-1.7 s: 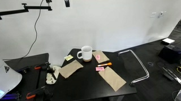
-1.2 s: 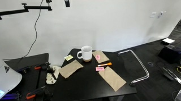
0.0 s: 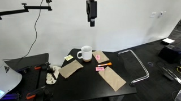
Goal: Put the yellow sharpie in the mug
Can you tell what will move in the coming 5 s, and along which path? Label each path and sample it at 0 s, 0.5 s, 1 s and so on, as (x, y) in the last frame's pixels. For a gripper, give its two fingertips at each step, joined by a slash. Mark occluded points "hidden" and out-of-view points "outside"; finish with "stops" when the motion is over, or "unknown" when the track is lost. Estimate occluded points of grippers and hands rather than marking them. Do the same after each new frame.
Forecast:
gripper: (93, 26)/(90, 22) (102, 38)/(97, 33) (101, 50)/(97, 43) (103, 57)/(99, 49) (101, 60)/(99, 52) (102, 62)/(99, 54) (104, 63)/(102, 55) (108, 65)/(105, 57) (108, 66)/(104, 58) (107, 67)/(102, 60) (106, 68)/(101, 61)

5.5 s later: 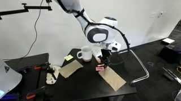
orange-yellow sharpie marker: (105, 65) (105, 64) (106, 64) (106, 62) (105, 55) (101, 48) (97, 41) (96, 41) (96, 39) (96, 38) (96, 37)
gripper: (105, 67)/(102, 62) (105, 66)/(102, 63) (104, 65)/(104, 64) (106, 63)/(106, 62) (105, 55)/(104, 55) (100, 49)/(100, 48) (96, 42)/(95, 41) (95, 42)/(94, 41) (95, 43)/(94, 42) (96, 42)/(95, 41) (96, 39)/(95, 38)

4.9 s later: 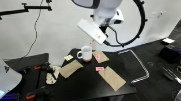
orange-yellow sharpie marker: (97, 37) (94, 34) hidden (87, 31) (86, 31) hidden hidden hidden hidden hidden hidden
gripper: (96, 40)/(95, 39) (94, 36)/(93, 36) (88, 32)/(87, 32) (87, 32)/(86, 32) (88, 32)/(86, 32) (86, 35)/(85, 35) (84, 38)/(83, 38) (83, 41)/(82, 41) (82, 43)/(81, 43) (84, 43)/(82, 43) (85, 42)/(84, 42)

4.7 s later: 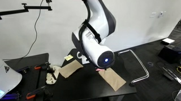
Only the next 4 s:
gripper: (85, 42)/(83, 42) (86, 42)/(85, 42) (87, 45)/(86, 46) (89, 47)/(83, 47) (91, 47)/(81, 48) (90, 42)/(80, 44) (87, 35)/(76, 37) (84, 25)/(73, 29) (82, 20)/(70, 24)

